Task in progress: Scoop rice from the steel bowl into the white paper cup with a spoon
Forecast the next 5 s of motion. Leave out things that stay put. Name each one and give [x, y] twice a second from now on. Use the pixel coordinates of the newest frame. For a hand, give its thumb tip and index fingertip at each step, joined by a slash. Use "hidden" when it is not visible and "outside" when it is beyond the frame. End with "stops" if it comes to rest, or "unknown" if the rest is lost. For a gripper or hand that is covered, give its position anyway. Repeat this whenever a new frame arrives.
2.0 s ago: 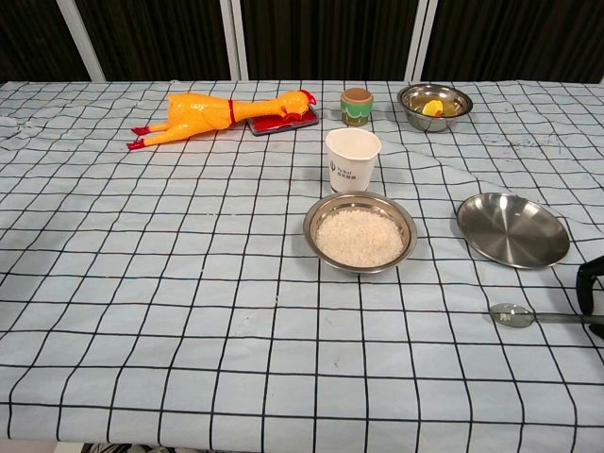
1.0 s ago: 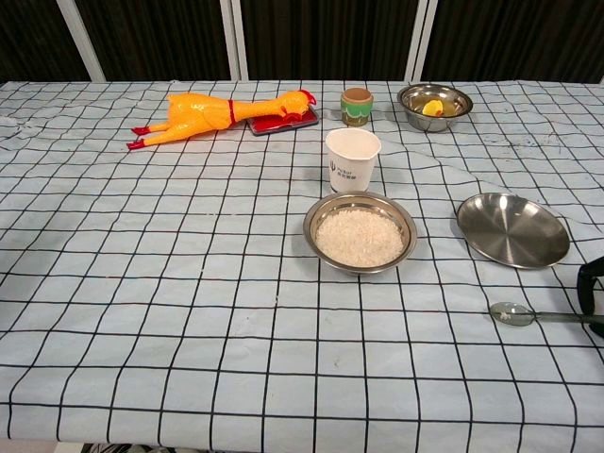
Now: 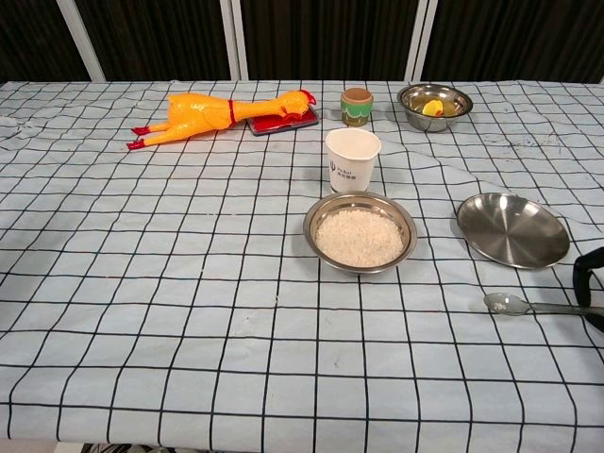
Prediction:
translucent plastic spoon: [540, 307] [522, 249] [479, 178] [435, 187] [417, 196] [406, 200] [409, 195] [410, 207] [408, 227] [404, 232] [404, 231]
five-fingered robot hand: [589, 317]/[584, 302] [573, 254]/[568, 239] [531, 173]/[524, 159] [481, 173]/[475, 160] [455, 178]/[448, 166] [437, 186]/[429, 175] [435, 180]/[428, 170] [438, 194]/[431, 183] [446, 222]/[437, 209] [447, 228]/[440, 214] [446, 228]/[440, 213]

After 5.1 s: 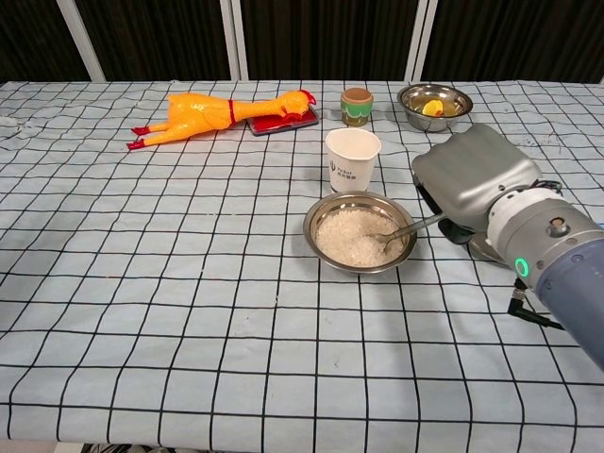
translucent plastic spoon: [404, 231] [397, 228] [393, 222] [397, 221] [403, 223] [403, 216] [400, 193] [397, 158] [397, 128] [404, 125] [395, 131]
five-fingered robot hand: [445, 227]/[440, 212] [441, 225]/[435, 209] [439, 220]/[433, 203] [444, 220]/[439, 205] [450, 223]/[445, 208] [451, 218]/[446, 203] [452, 197]/[446, 181] [449, 164]/[444, 148] [448, 133]/[443, 118] [452, 128]/[447, 115] [442, 132]/[436, 118]

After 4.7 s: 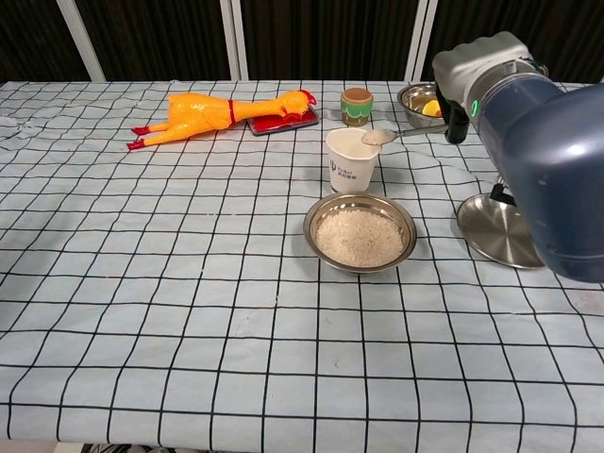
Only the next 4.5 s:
translucent plastic spoon: [407, 132] [388, 130] [385, 129] [381, 128] [380, 124] [388, 113] [448, 119] [541, 177] [555, 215] [554, 225]
five-fingered robot hand: [453, 136]/[448, 122] [434, 129]/[428, 115] [419, 122]/[413, 109] [407, 114]/[401, 102] [403, 107]/[397, 95] [418, 95]/[411, 84] [495, 104]/[487, 92] [594, 169]/[590, 155] [602, 213]/[602, 198] [602, 226]/[599, 210]

